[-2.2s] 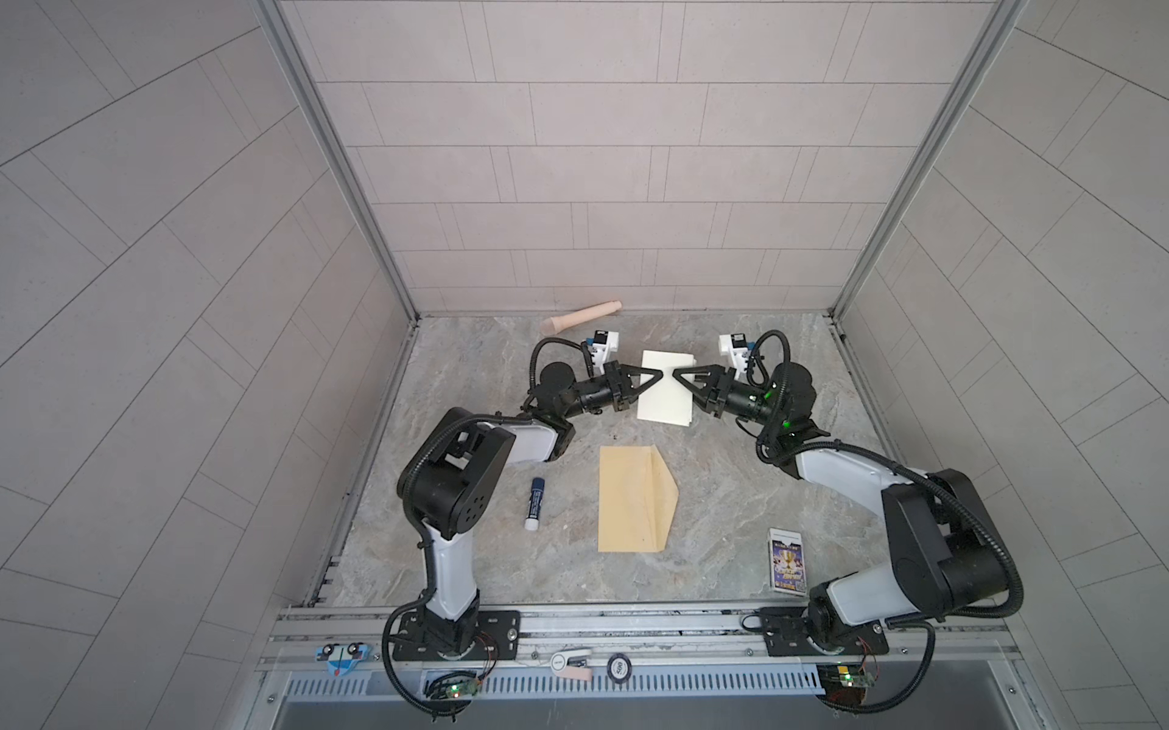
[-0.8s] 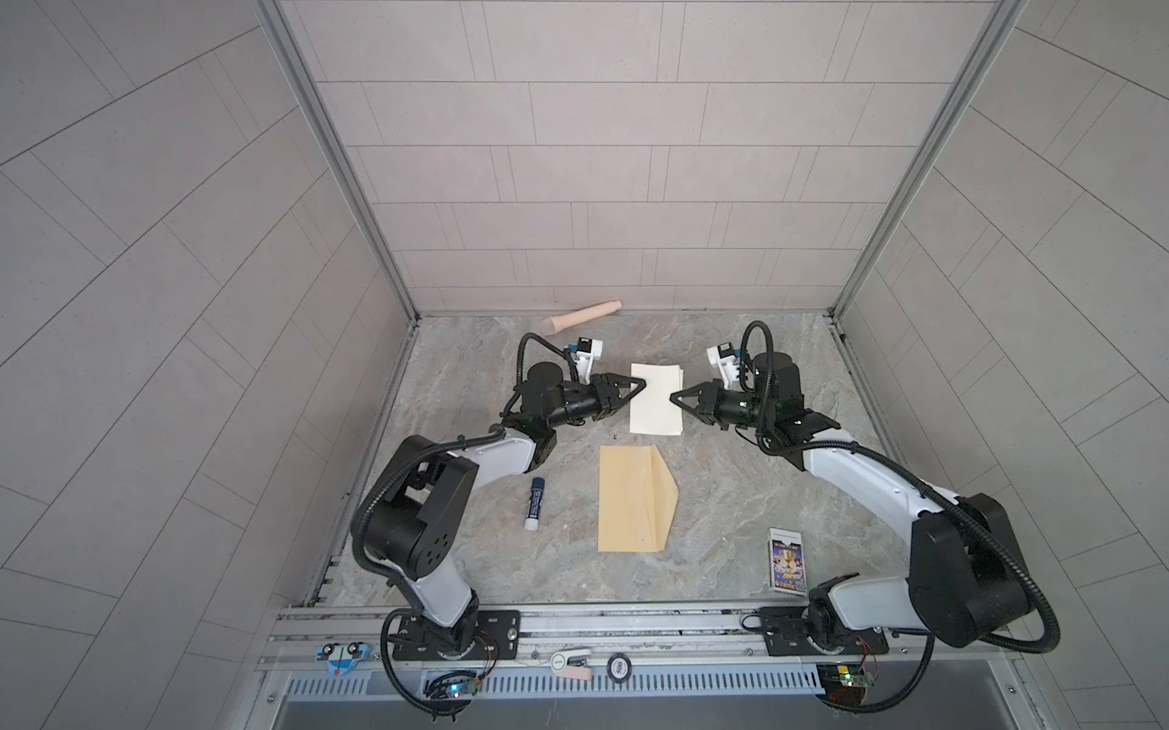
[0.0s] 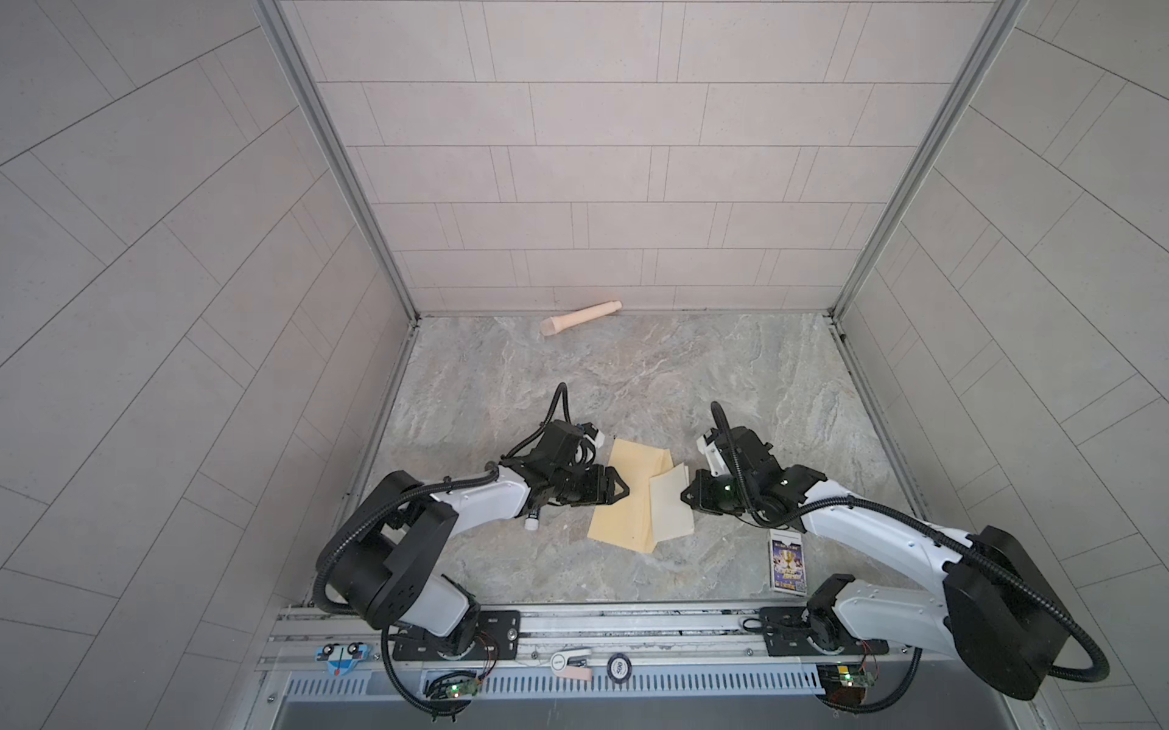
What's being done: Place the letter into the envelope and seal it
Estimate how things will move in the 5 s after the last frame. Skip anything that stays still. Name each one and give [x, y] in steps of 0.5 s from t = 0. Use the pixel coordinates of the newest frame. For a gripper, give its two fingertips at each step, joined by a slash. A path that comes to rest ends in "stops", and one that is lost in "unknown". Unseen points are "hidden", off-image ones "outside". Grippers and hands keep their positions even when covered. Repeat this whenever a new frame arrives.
white folded letter: [670, 504] [672, 485] [676, 489] [675, 491] [675, 481] [677, 468] [679, 475] [675, 483] stops
left gripper: [630, 487]/[628, 495] [630, 504]/[628, 512] [624, 510]/[623, 517] [620, 510]/[619, 518] [625, 518]/[623, 525] stops
right gripper: [680, 493]/[681, 498] [680, 474]/[680, 479] [684, 480]/[684, 485] [682, 482]/[682, 487] [682, 472]/[683, 478] [683, 459]/[685, 464] [683, 467]/[683, 473] stops

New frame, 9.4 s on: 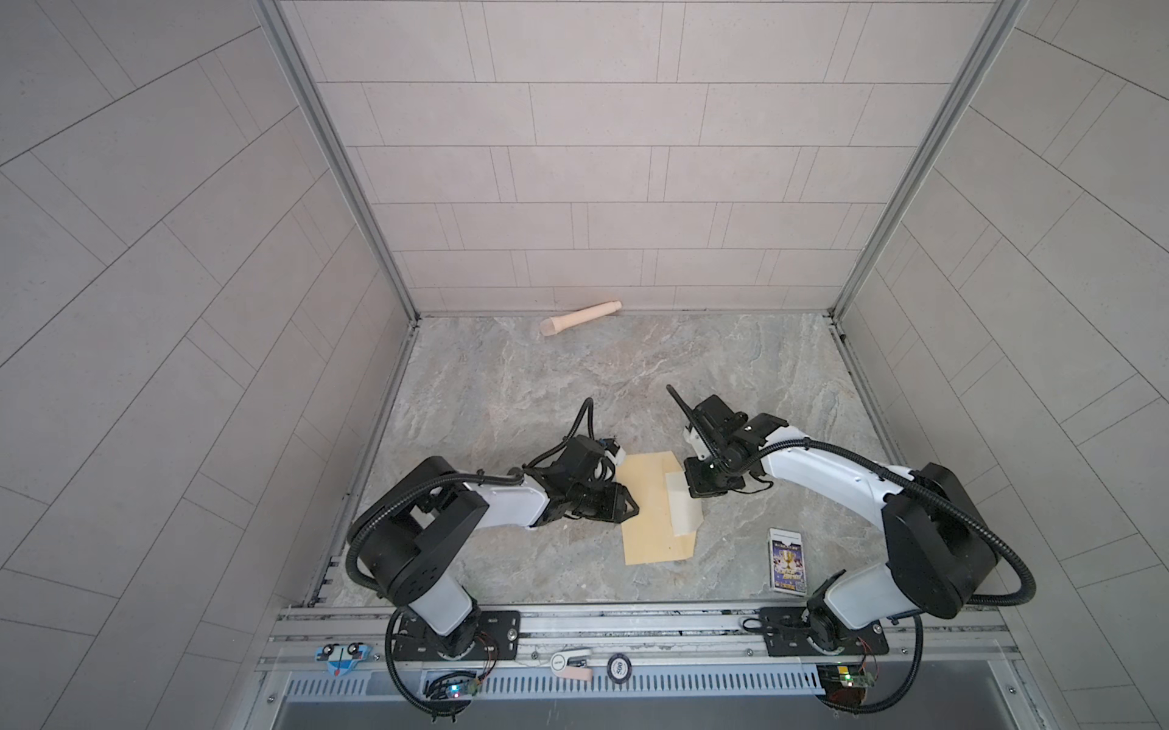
white folded letter: [683, 502] [685, 496] [686, 490] [674, 460] [671, 442] [673, 438] [676, 438] [681, 450] [698, 498] stops
left gripper: [639, 507]/[637, 515] [640, 508]/[638, 515] [641, 509]/[639, 516] [650, 462]/[650, 467] [658, 436]/[658, 441] [659, 432]/[659, 437] [659, 433]/[659, 438] [652, 442]/[652, 447] [638, 484]/[638, 492] [647, 495]/[645, 502] [648, 495]/[647, 502]
right gripper: [689, 491]/[692, 496] [689, 485]/[692, 491] [690, 479]/[692, 485] [683, 453]/[685, 458] [682, 434]/[683, 440] [675, 435]/[677, 440] [667, 440]/[669, 445] [673, 452]/[675, 458] [694, 502]/[696, 507] stops

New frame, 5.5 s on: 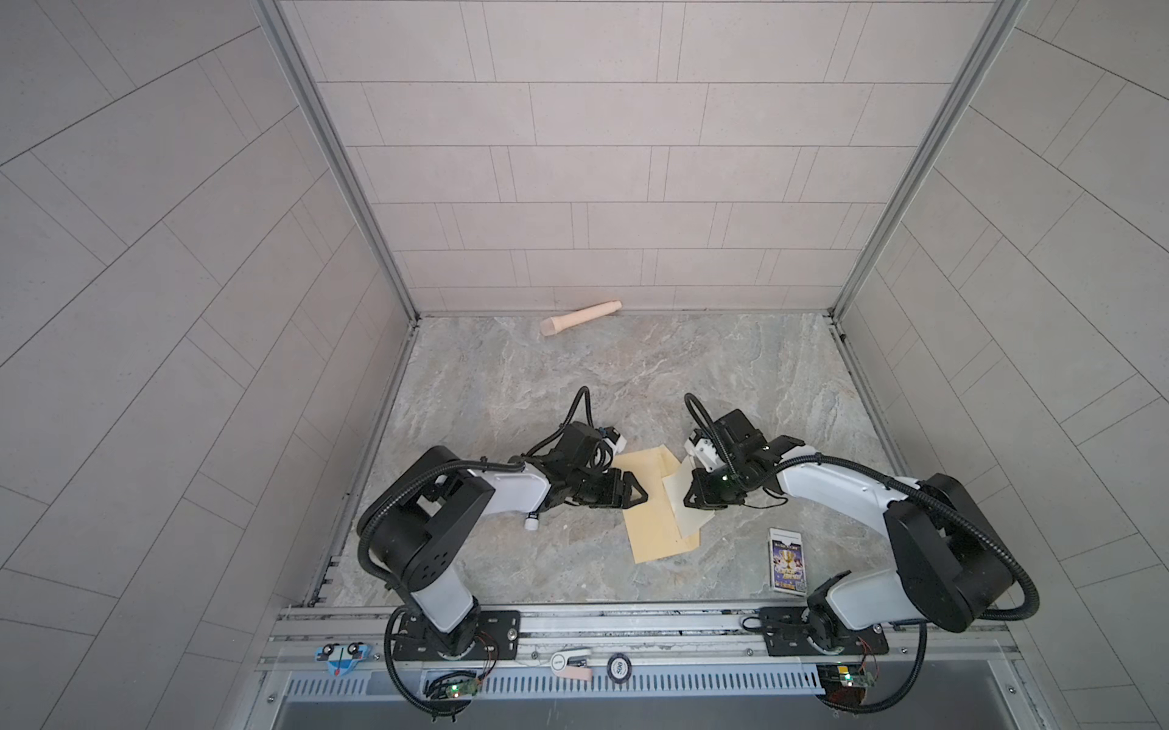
white folded letter: [689, 496] [690, 495] [692, 502] [694, 491] [689, 495] [680, 497] [676, 499] [676, 503] [667, 505] stops
right gripper: [683, 500]/[685, 506] [685, 500]/[687, 506] [689, 506]/[690, 511] [690, 495]/[690, 500] [687, 500]/[689, 506] [672, 502]/[674, 508] [663, 503]/[666, 509] [665, 493]/[671, 503] [669, 501]/[673, 508] [663, 498]/[667, 505] [655, 496]/[659, 505]

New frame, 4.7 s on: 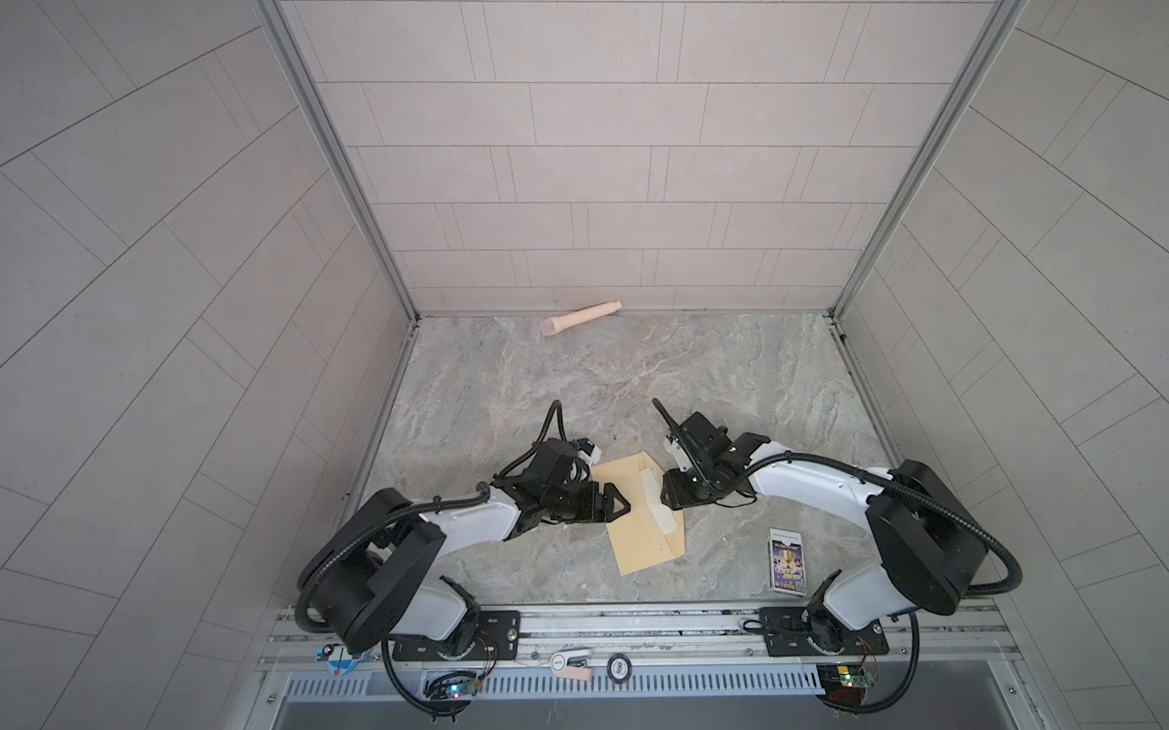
left gripper: [632, 506]/[630, 513] [628, 504]/[626, 511] [632, 506]/[631, 513] [634, 506]/[632, 513] [636, 506]/[634, 513] [636, 506]/[634, 513] [636, 506]/[634, 513] [636, 506]/[634, 513] [635, 507]/[633, 515] [634, 489]/[631, 497] [635, 454]/[631, 464]
right gripper: [661, 496]/[665, 504] [650, 496]/[656, 506] [650, 500]/[657, 509] [648, 500]/[656, 509] [648, 498]/[656, 507] [643, 500]/[650, 508] [643, 496]/[650, 506] [636, 497]/[643, 506] [630, 498]/[637, 507] [632, 511]/[638, 519] [625, 538]/[630, 547]

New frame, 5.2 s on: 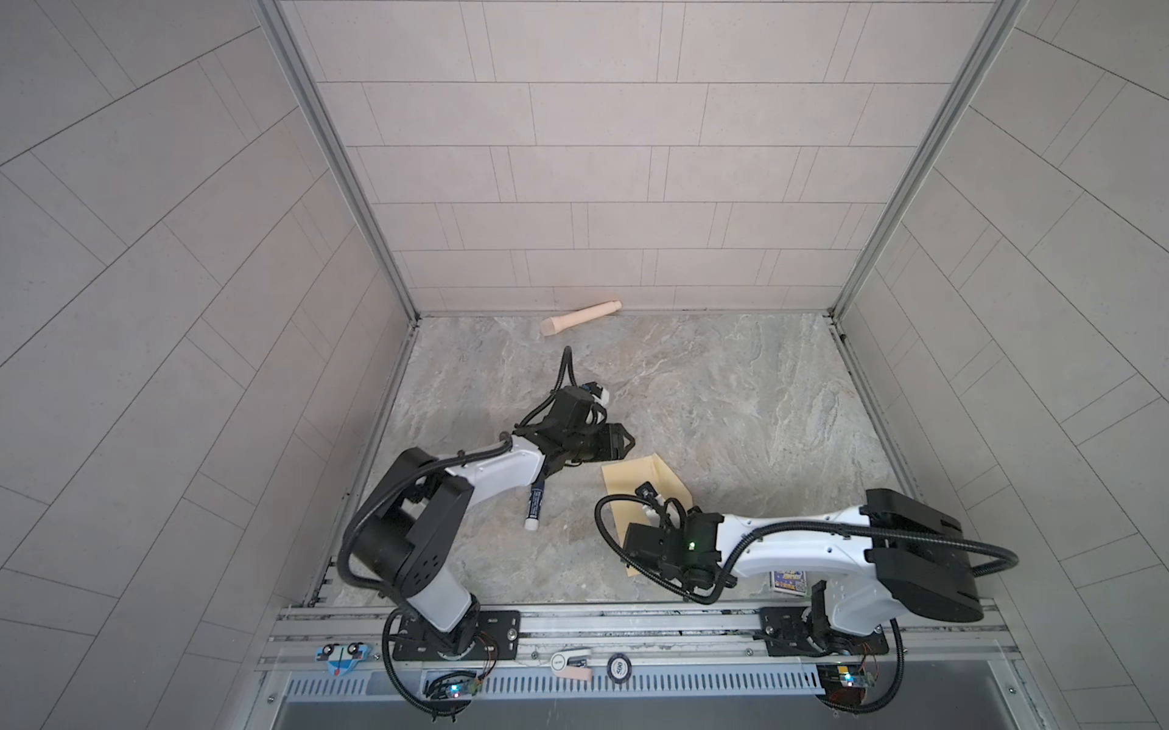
tan envelope: [650, 513] [659, 496] [652, 484] stops
blue glue stick: [535, 504] [535, 504] [535, 504] hidden hidden [630, 473] [630, 480] [630, 464] [627, 454] stops
left gripper: [636, 440]/[630, 451] [628, 482]/[624, 490] [599, 480]/[594, 495] [564, 503]/[550, 514] [569, 514]/[558, 522] [617, 488]/[620, 499] [633, 483]/[638, 493] [631, 465]/[640, 476] [633, 470]/[644, 477] [631, 461]/[640, 468] [633, 457]/[642, 464]
right gripper: [623, 549]/[626, 558] [673, 511]/[681, 520] [667, 483]/[676, 490] [642, 473]/[651, 477] [634, 473]/[648, 485] [635, 457]/[646, 467] [631, 457]/[640, 465] [631, 441]/[638, 448] stops

